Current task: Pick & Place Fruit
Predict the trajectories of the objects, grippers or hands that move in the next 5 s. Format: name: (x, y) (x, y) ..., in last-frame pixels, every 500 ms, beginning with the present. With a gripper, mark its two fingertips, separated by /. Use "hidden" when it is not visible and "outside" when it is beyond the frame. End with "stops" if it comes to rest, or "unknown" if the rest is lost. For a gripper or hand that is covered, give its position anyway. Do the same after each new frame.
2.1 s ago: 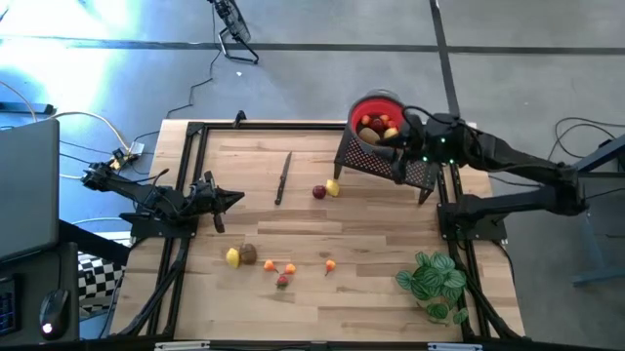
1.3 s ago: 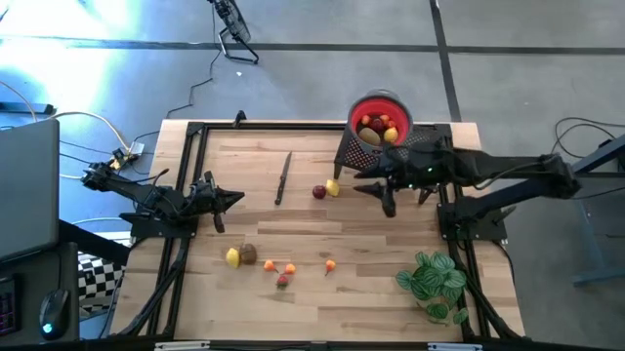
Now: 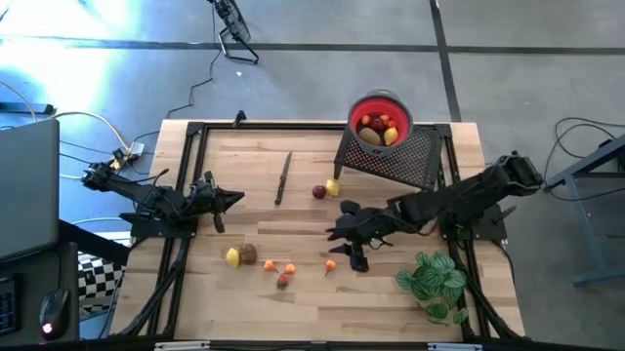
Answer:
robot's right gripper: (330, 251)/(329, 241) (332, 256)/(331, 246) (329, 260)/(328, 251) (328, 269)/(326, 260) (331, 271)/(328, 256) (331, 271)/(328, 257) (330, 274)/(327, 260) stops

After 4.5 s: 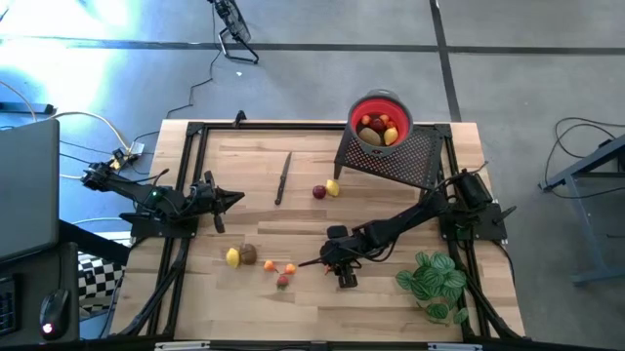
orange-red cherry: (330, 264) (330, 260) (329, 256) (329, 253) (333, 236) (338, 214) (342, 198) (342, 190) (341, 183) stops
robot's left gripper: (244, 197)/(244, 197) (244, 196)/(244, 196) (244, 196)/(244, 197) (244, 197)/(244, 197) (244, 197)/(244, 197) (244, 196)/(244, 196) (245, 202)/(245, 202) (246, 205)/(246, 205) (252, 213)/(252, 213) (257, 201)/(257, 201) (257, 197)/(257, 197)
robot's right gripper: (329, 272)/(327, 263) (330, 272)/(328, 263) (328, 268)/(326, 259) (326, 259)/(325, 249) (330, 240)/(330, 230) (336, 218)/(338, 207) (338, 205)/(341, 194) (337, 193)/(341, 183) (337, 188)/(341, 178) stops

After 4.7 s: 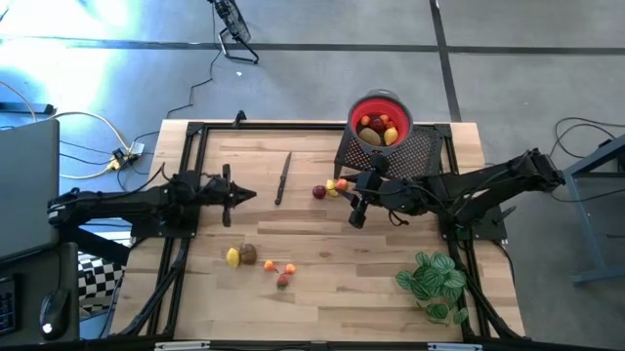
orange-red cherry: (341, 184) (343, 175) (354, 147) (372, 111) (375, 111) (373, 115) (372, 117) stops
robot's right gripper: (337, 188)/(341, 178) (339, 184)/(343, 174) (347, 152)/(353, 144) (366, 111)/(374, 105) (371, 112)/(379, 107) (367, 121)/(374, 116) (365, 118)/(373, 112) (367, 115)/(378, 105) (363, 136)/(367, 129) (356, 165)/(356, 165) (353, 175)/(353, 175)

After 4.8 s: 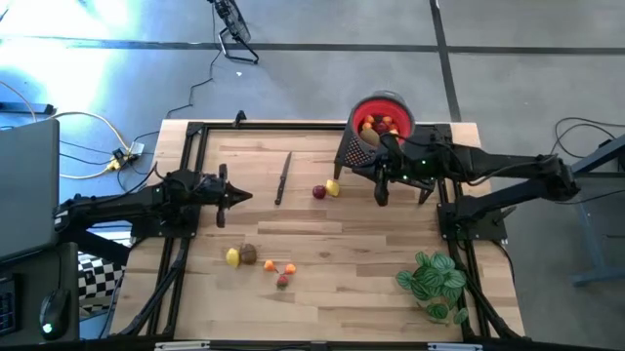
robot's right gripper: (353, 170)/(353, 170) (347, 190)/(348, 189) (335, 204)/(335, 204) (318, 219)/(318, 219) stops

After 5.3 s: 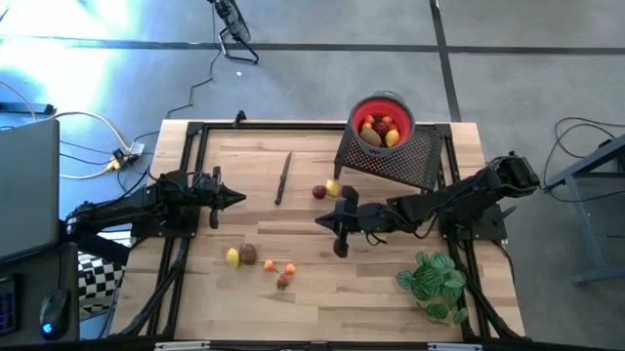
robot's right gripper: (316, 221)/(316, 221) (321, 200)/(321, 200) (326, 208)/(326, 208) (319, 208)/(319, 208) (324, 226)/(324, 226) (318, 212)/(318, 212) (321, 206)/(321, 206) (327, 203)/(327, 203) (325, 207)/(332, 205) (322, 196)/(337, 194) (323, 188)/(337, 188)

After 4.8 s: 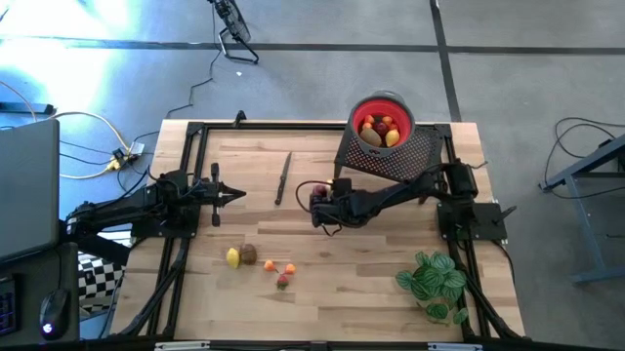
robot's right gripper: (323, 190)/(338, 189) (323, 187)/(338, 188) (324, 188)/(338, 189) (319, 206)/(333, 200) (318, 217)/(332, 211) (319, 212)/(333, 207) (319, 214)/(332, 207) (326, 206)/(340, 202) (325, 205)/(342, 198) (323, 201)/(339, 193) (320, 198)/(335, 189)

